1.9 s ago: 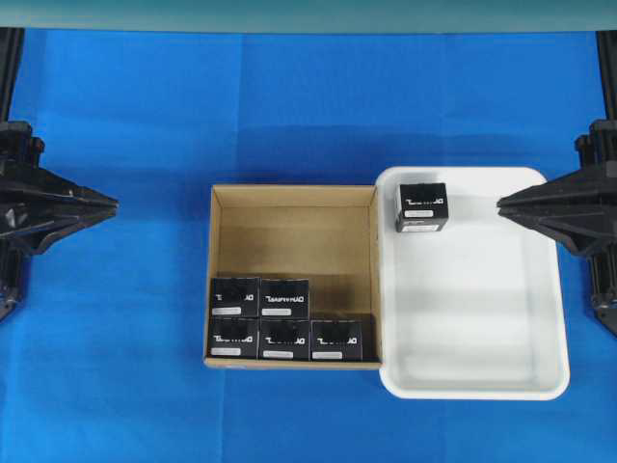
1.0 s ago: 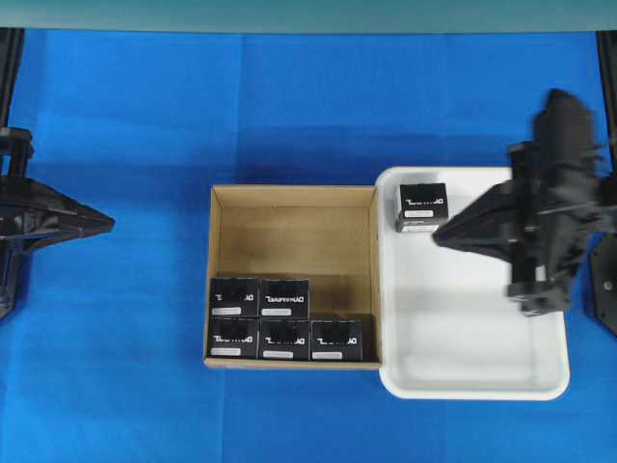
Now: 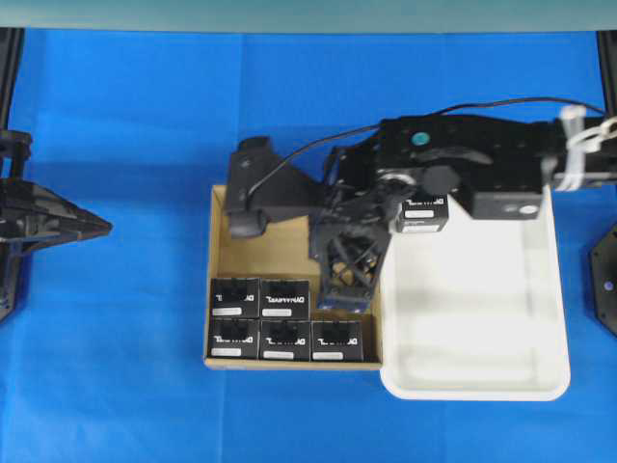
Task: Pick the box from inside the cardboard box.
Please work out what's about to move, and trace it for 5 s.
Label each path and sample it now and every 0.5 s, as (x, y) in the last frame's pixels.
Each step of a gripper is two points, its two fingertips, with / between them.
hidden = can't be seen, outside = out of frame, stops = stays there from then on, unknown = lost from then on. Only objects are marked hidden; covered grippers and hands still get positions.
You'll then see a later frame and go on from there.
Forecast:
small black box with white label: (284, 299) (284, 299) (284, 299) (284, 299) (284, 299) (284, 299) (285, 299) (289, 275) (291, 254) stops
robot's right gripper: (320, 263)/(320, 263) (301, 279)/(303, 233) (294, 303)/(296, 241) (277, 321)/(279, 261) (275, 325)/(275, 266) (275, 321)/(276, 262) (280, 316)/(282, 258) (283, 279)/(288, 223) (285, 262)/(290, 206) (283, 261)/(288, 205) (284, 233)/(288, 165)

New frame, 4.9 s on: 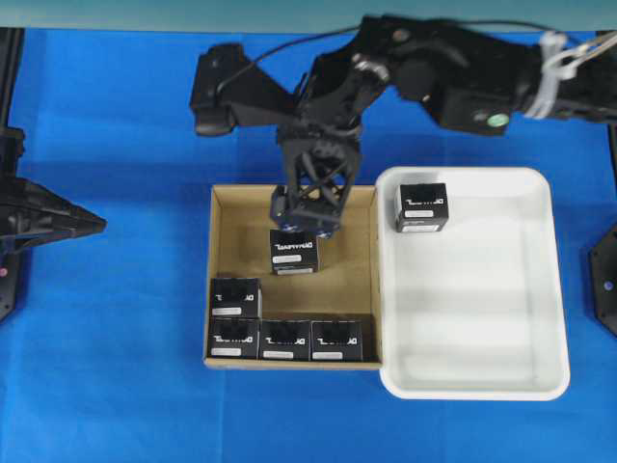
small black box with white label: (294, 251) (294, 251) (294, 251) (294, 251) (294, 251) (295, 251) (295, 249) (296, 240) (297, 231) (338, 191) (407, 129)
robot's right gripper: (280, 236)/(283, 170) (303, 207)/(305, 131) (304, 200)/(305, 121) (293, 252)/(290, 182) (288, 277)/(280, 213) (289, 277)/(281, 216) (290, 282)/(283, 223) (288, 282)/(282, 225) (289, 269)/(285, 232) (321, 200)/(320, 155) (392, 149)/(392, 99)

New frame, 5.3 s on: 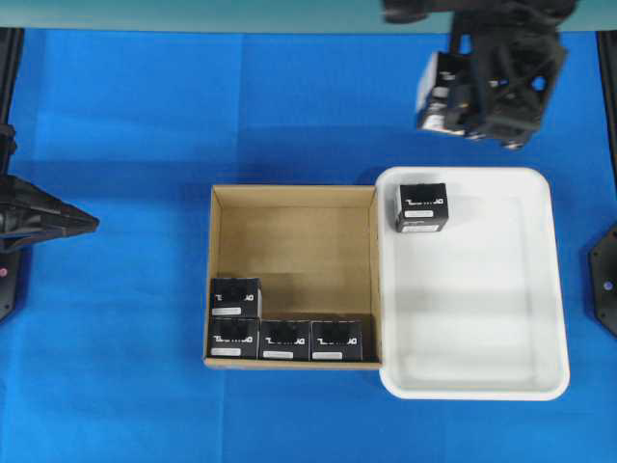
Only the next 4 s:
small black box with white label: (447, 94) (508, 142) (503, 197) (480, 211) (475, 209) stops
robot's right gripper: (447, 128)/(448, 80) (505, 174)/(504, 130) (499, 221)/(497, 181) (475, 236)/(470, 198) (464, 233)/(460, 196) (466, 230)/(462, 195) (464, 238)/(459, 184) (460, 230)/(456, 173) (462, 195)/(465, 130)

